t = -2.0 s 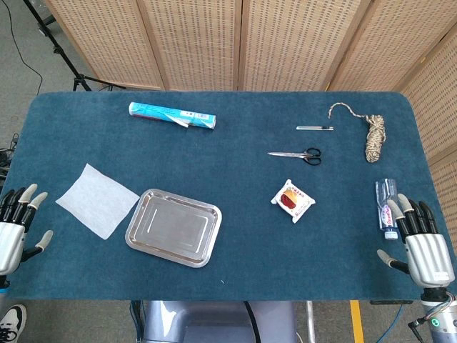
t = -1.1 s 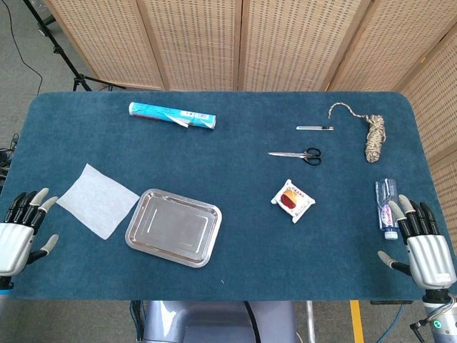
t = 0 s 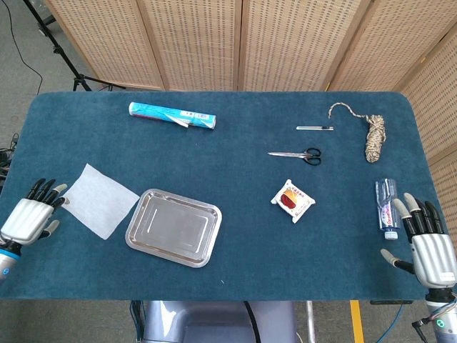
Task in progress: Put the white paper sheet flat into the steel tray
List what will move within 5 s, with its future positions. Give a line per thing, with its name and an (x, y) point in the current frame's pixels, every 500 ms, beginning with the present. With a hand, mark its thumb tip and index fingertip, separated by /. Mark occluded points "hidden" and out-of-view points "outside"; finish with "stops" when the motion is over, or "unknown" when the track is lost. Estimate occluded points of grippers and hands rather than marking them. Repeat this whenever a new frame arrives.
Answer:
left hand: (57, 222)/(68, 202) (57, 222)/(68, 205) (60, 221)/(69, 205) (61, 219)/(70, 204) (64, 217)/(72, 203) (66, 216)/(74, 202) (67, 215)/(74, 203) (68, 214)/(74, 204) (69, 213)/(74, 205) (71, 211)/(75, 205) (70, 201)/(73, 196)

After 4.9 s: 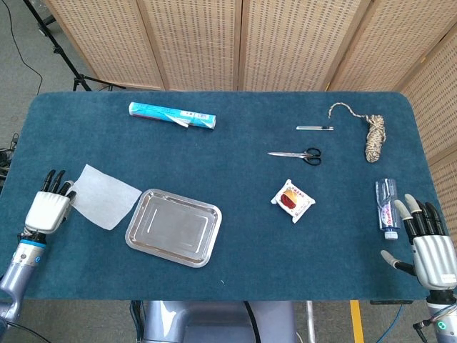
white paper sheet: (101, 197) (102, 193) (111, 193) (124, 188) (141, 195) (157, 203) (165, 206) (171, 214) (177, 219) (180, 221) (181, 222)
left hand: (71, 204)/(74, 199) (70, 194)/(72, 190) (82, 187)/(85, 181) (94, 181)/(97, 175) (114, 188)/(118, 182) (131, 196)/(135, 190) (137, 198)/(141, 193) (141, 211)/(146, 205) (147, 220)/(151, 215) (149, 225)/(153, 220) (151, 227)/(155, 222)
right hand: (383, 252)/(396, 201) (382, 252)/(395, 201) (383, 251)/(397, 200) (385, 251)/(400, 200) (390, 251)/(407, 200) (393, 251)/(412, 200) (393, 251)/(412, 200) (394, 251)/(413, 200) stops

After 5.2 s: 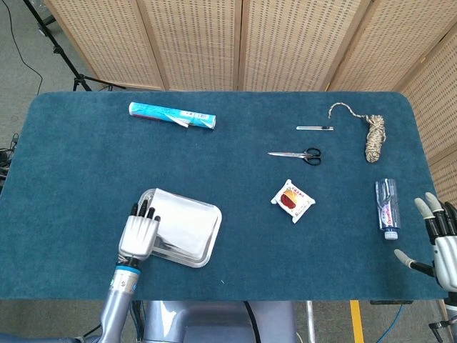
left hand: (154, 229)/(157, 224) (156, 232)/(159, 227) (149, 232)/(152, 227) (149, 234)/(153, 228) (148, 237)/(153, 226) (148, 244)/(154, 217) (153, 234)/(157, 206) (166, 238)/(172, 216) (170, 255)/(179, 225) (168, 262)/(179, 231) (173, 267)/(181, 232)

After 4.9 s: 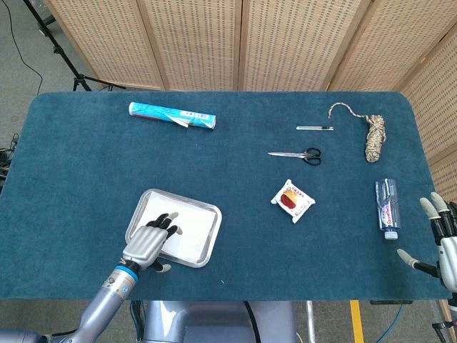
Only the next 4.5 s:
left hand: (169, 267)/(181, 232) (186, 267)/(181, 229) (186, 270)/(181, 234) (190, 271)/(183, 236) (197, 272)/(190, 236) (202, 271)/(194, 236) (204, 271)/(196, 234) (206, 272)/(199, 232) (179, 254)/(173, 207) (131, 249)/(119, 199)

